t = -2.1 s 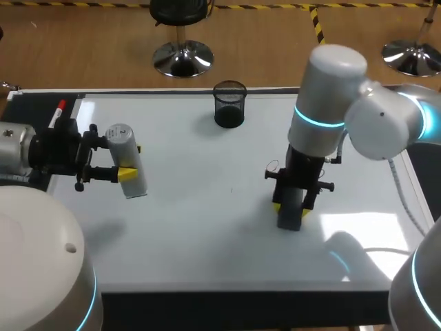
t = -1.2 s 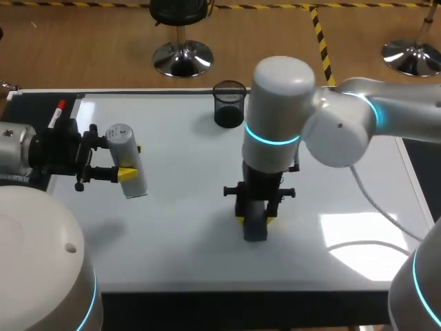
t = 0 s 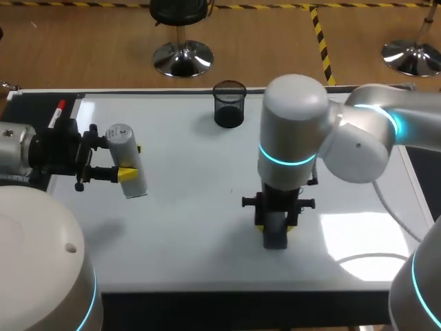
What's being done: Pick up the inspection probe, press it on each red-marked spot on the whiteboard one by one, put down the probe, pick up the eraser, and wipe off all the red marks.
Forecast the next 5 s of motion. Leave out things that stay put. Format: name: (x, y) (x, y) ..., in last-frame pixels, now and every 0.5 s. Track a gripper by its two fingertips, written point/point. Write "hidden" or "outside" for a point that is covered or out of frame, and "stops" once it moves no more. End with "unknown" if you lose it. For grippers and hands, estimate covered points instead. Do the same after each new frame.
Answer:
silver cylindrical inspection probe: (127, 161) (127, 161) (127, 161) (127, 161) (127, 161) (127, 161) (127, 161) (127, 161) (129, 160) (138, 153) (161, 141)
black whiteboard eraser: (275, 226) (300, 217) (330, 206) (340, 207) (346, 199) (359, 180) (369, 170) (372, 165) stops
robot's left gripper: (140, 149)/(138, 168) (140, 149)/(138, 168) (140, 149)/(138, 168) (140, 149)/(138, 168) (140, 149)/(138, 168) (140, 149)/(138, 168) (140, 149)/(138, 168) (140, 149)/(138, 168) (140, 149)/(138, 168) (149, 141)/(148, 160) (173, 129)/(170, 147)
robot's right gripper: (264, 230)/(284, 230) (289, 221)/(308, 222) (318, 210)/(338, 211) (326, 210)/(346, 212) (331, 204)/(351, 205) (345, 185)/(365, 186) (356, 174)/(375, 175) (359, 170)/(378, 171) stops

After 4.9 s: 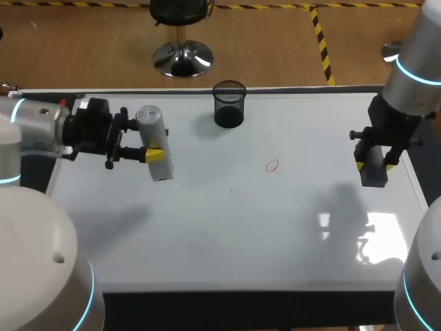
silver cylindrical inspection probe: (156, 143) (181, 132) (205, 126) (227, 123) (250, 120) (258, 123) (263, 129) (267, 132) (269, 133) (272, 135) (272, 137)
robot's left gripper: (168, 132)/(165, 150) (194, 121)/(190, 138) (218, 116)/(213, 131) (242, 111)/(238, 126) (263, 109)/(260, 123) (279, 112)/(276, 125) (280, 120)/(277, 133) (278, 124)/(275, 137) (280, 125)/(278, 137) (283, 127)/(280, 139) (284, 128)/(283, 141)

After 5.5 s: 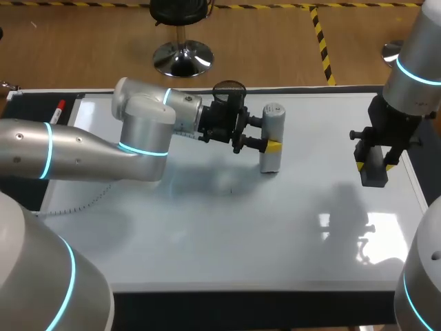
silver cylindrical inspection probe: (272, 139) (272, 140) (272, 141) (272, 141) (272, 141) (272, 141) (272, 141) (274, 140) (275, 131) (277, 126) (271, 120)
robot's left gripper: (282, 131)/(282, 144) (283, 133)/(282, 147) (282, 134)/(281, 148) (282, 134)/(281, 148) (282, 134)/(281, 148) (282, 134)/(281, 148) (283, 134)/(282, 148) (285, 133)/(284, 146) (287, 123)/(285, 137) (289, 118)/(288, 132) (285, 112)/(283, 126)

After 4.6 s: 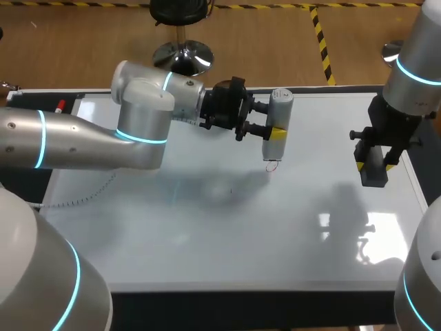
silver cylindrical inspection probe: (277, 125) (268, 119) (247, 117) (225, 117) (205, 117) (186, 117) (177, 118) (175, 118) stops
black whiteboard eraser: (372, 165) (372, 165) (372, 165) (372, 165) (372, 165) (372, 165) (372, 165) (373, 164) (373, 162) (361, 157) (341, 157)
robot's left gripper: (289, 117)/(288, 131) (281, 111)/(280, 126) (260, 108)/(258, 123) (234, 105)/(233, 120) (214, 101)/(213, 117) (194, 104)/(194, 120) (184, 107)/(184, 123) stops
robot's right gripper: (359, 170)/(378, 172) (359, 170)/(378, 172) (359, 170)/(378, 172) (359, 170)/(378, 172) (359, 170)/(378, 172) (359, 170)/(378, 172) (359, 170)/(378, 172) (359, 170)/(378, 172) (359, 168)/(378, 170) (348, 162)/(367, 166) (331, 163)/(350, 166)

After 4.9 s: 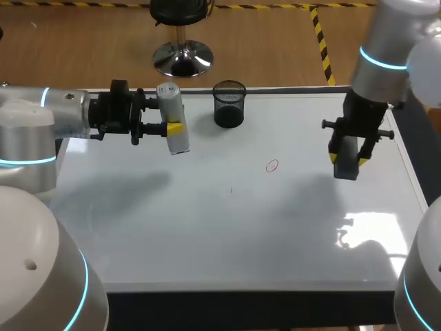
black whiteboard eraser: (347, 157) (319, 158) (293, 157) (273, 156) (260, 159) (261, 161) (265, 163) (270, 163) (281, 157) (284, 155) (274, 159)
robot's right gripper: (335, 163)/(354, 166) (308, 164)/(327, 166) (282, 163)/(301, 165) (262, 163)/(280, 164) (250, 165)/(268, 167) (240, 176)/(258, 177) (244, 174)/(262, 175) (262, 170)/(279, 173) (278, 163)/(295, 167) (273, 157)/(290, 160) (254, 163)/(272, 165)

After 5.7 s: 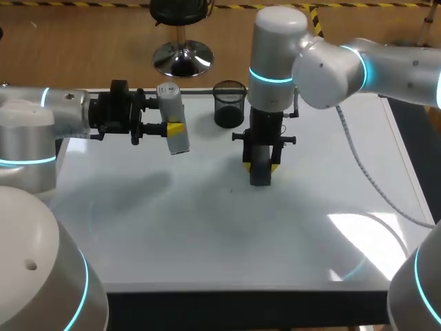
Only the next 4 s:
black whiteboard eraser: (260, 165) (280, 161) (296, 158) (313, 155) (337, 158) (353, 163) (360, 168) (368, 174) (371, 176)
robot's right gripper: (251, 171)/(269, 172) (270, 167)/(287, 169) (285, 165)/(302, 168) (301, 161)/(319, 163) (324, 164)/(343, 165) (351, 173)/(369, 172) (364, 176)/(382, 176) (361, 181)/(379, 182) (359, 183)/(378, 183)

